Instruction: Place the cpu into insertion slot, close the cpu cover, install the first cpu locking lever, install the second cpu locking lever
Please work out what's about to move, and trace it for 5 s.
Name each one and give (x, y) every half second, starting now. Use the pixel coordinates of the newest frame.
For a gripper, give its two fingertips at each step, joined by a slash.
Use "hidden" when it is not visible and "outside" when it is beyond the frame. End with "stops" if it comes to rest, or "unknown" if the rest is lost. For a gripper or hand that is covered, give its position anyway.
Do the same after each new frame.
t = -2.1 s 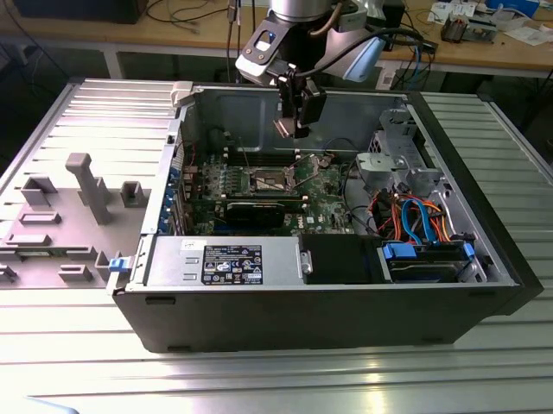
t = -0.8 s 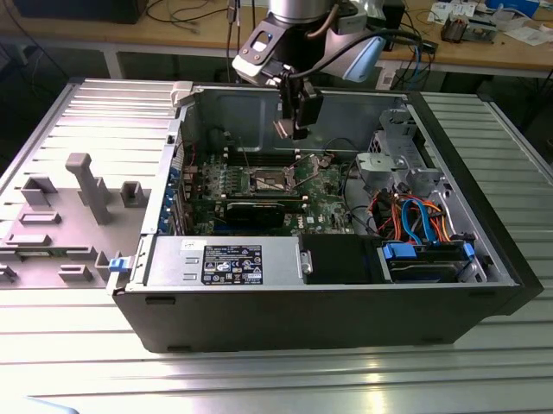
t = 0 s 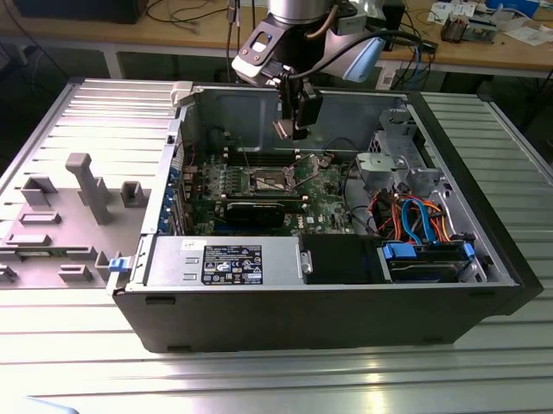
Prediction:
silver square CPU: (290, 127) (290, 128) (289, 129) (289, 131) (289, 133) (288, 135) stops
gripper: (298, 148)/(288, 130) (298, 148)/(288, 130) (297, 149)/(288, 131) (296, 151)/(288, 134) (294, 154)/(287, 136) (293, 157)/(286, 139) stops

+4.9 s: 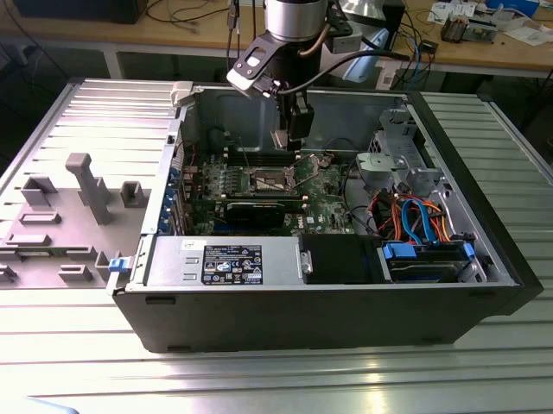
silver square CPU: (288, 138) (287, 141) (286, 143) (286, 144) (285, 145) (285, 146) (284, 146) (283, 146) (282, 147) (280, 148) (277, 151)
gripper: (292, 158)/(286, 141) (291, 160)/(285, 142) (290, 164)/(285, 146) (289, 166)/(285, 148) (288, 167)/(286, 149) (287, 167)/(285, 149) (287, 167)/(285, 149) (286, 167)/(284, 149) (283, 166)/(281, 148) (281, 168)/(280, 150) (279, 170)/(277, 153)

